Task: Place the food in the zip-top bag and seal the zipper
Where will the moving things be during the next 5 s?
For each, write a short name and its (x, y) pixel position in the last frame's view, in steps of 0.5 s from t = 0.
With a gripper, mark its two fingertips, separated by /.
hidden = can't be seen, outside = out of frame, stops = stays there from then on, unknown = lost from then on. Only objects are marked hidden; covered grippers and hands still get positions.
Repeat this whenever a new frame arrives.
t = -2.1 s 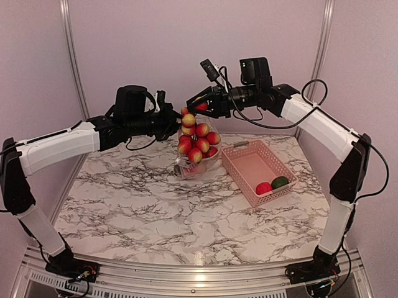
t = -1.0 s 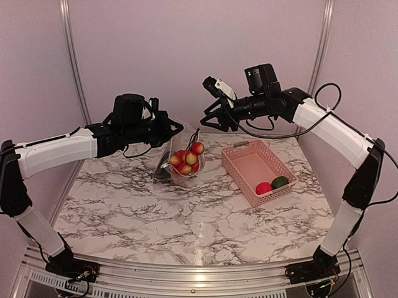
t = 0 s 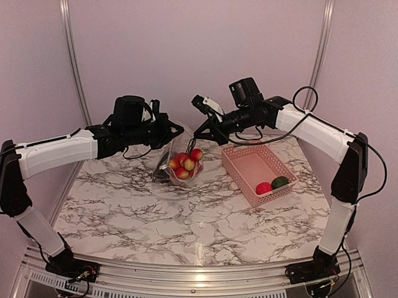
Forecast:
clear zip-top bag: (178, 156) (179, 156) (180, 158) (180, 160) (180, 163) (181, 165) (180, 164) (179, 161) (179, 158) (179, 160) (180, 162)
bunch of red-yellow lychees: (185, 163) (185, 162) (186, 163) (185, 169) (182, 175) (181, 178) (180, 177) (180, 175) (180, 173) (180, 175) (181, 176)
dark purple eggplant: (164, 168) (164, 167) (166, 167) (168, 166) (170, 164) (172, 164) stops
robot's left gripper: (183, 130)/(183, 130) (183, 130)/(183, 130) (183, 130)/(184, 130) (182, 132)/(182, 132) (180, 133)/(180, 133) (176, 141)/(184, 137) (172, 139)/(174, 139) (174, 125)/(174, 125) (171, 128)/(172, 128) (171, 132)/(171, 132) (171, 135)/(171, 135)
robot's right gripper: (195, 136)/(195, 136) (189, 134)/(189, 134) (187, 129)/(187, 129) (188, 142)/(190, 130) (194, 185)/(191, 171) (191, 176)/(191, 176) (190, 174)/(190, 173) (187, 159)/(186, 150) (247, 143)/(249, 137) (255, 169)/(260, 159) (257, 182)/(263, 172)

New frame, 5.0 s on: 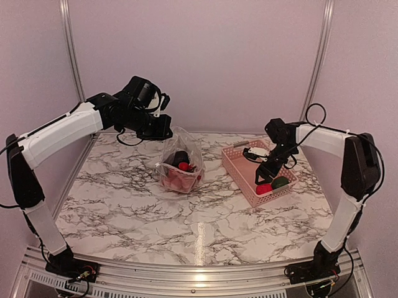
round red fruit: (264, 189) (264, 189) (263, 186) (239, 141) (199, 146) (184, 161) (172, 175) (173, 176) stops
robot's right gripper: (257, 183)/(263, 173) (258, 195)/(266, 184) (258, 186)/(264, 179) (234, 143)/(239, 134) (197, 152)/(197, 140) (186, 151)/(190, 136) (186, 152)/(192, 134) (243, 135)/(252, 123) (275, 158)/(284, 150) (278, 182)/(285, 174) (274, 188)/(285, 178)

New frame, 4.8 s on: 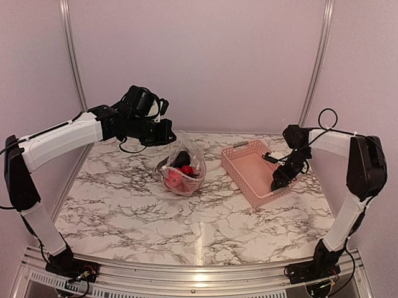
round red fruit: (173, 178) (173, 178) (173, 178) (173, 178) (173, 178) (173, 178) (173, 178) (173, 177) (171, 173) stops
green avocado: (279, 184) (277, 185) (271, 173) (248, 156) (205, 154) (188, 166) (188, 176) (187, 176) (186, 175) (189, 166) (189, 165)
dark purple eggplant: (174, 162) (174, 162) (174, 162) (174, 162) (174, 162) (174, 162) (174, 162) (174, 162) (174, 163) (173, 166) (173, 171)
robot's left gripper: (175, 139)/(175, 139) (175, 139)/(175, 139) (176, 139)/(176, 139) (176, 139)/(176, 139) (177, 139)/(177, 139) (177, 139)/(177, 139) (177, 139)/(177, 139) (177, 139)/(177, 139) (157, 134)/(173, 134) (139, 149)/(150, 153) (158, 146)/(167, 152)
robot's right gripper: (276, 187)/(286, 177) (272, 190)/(283, 180) (269, 184)/(280, 176) (239, 140)/(247, 130) (194, 149)/(197, 134) (186, 161)/(192, 140) (196, 179)/(194, 159) (191, 186)/(190, 175) (187, 172)/(187, 172) (190, 159)/(190, 159) (190, 155)/(190, 154)

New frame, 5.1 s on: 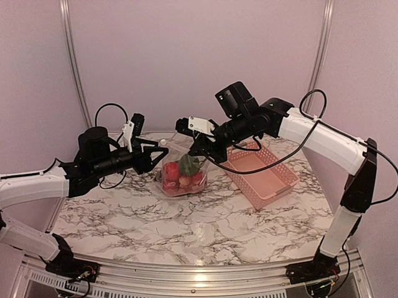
robot's left gripper: (160, 145)/(168, 151) (165, 143)/(172, 149) (168, 143)/(171, 146) (168, 144)/(169, 144) (172, 144)/(173, 144) (180, 154)/(180, 154) (178, 153)/(178, 153) (170, 148)/(170, 148) (159, 147)/(160, 147) (156, 147)/(156, 147) (154, 145)/(154, 145)
robot's right gripper: (190, 154)/(190, 154) (190, 153)/(190, 153) (191, 152)/(191, 152) (192, 149)/(192, 149) (188, 140)/(189, 126) (179, 152)/(178, 142) (179, 150)/(178, 148) (186, 144)/(186, 142) (206, 142)/(206, 141) (222, 142)/(223, 141) (224, 141)/(224, 140)

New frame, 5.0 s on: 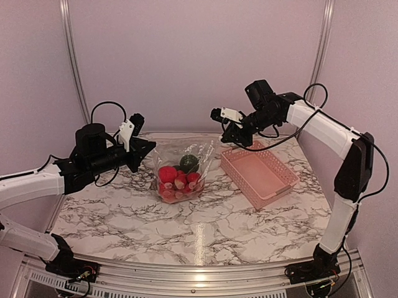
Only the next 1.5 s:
clear zip-top bag: (183, 168) (185, 157) (187, 189) (192, 207)
bunch of red-yellow lychees: (182, 186) (184, 175) (186, 196) (190, 211)
round red fruit: (167, 174) (167, 165) (171, 187) (173, 204)
green avocado: (189, 164) (189, 155) (196, 179) (201, 194)
robot's left gripper: (155, 144)/(155, 144) (160, 129)/(160, 129) (130, 136)/(146, 148) (97, 109)/(124, 110)
robot's right gripper: (224, 141)/(224, 139) (224, 128)/(224, 127) (234, 158)/(237, 138) (266, 113)/(280, 103)

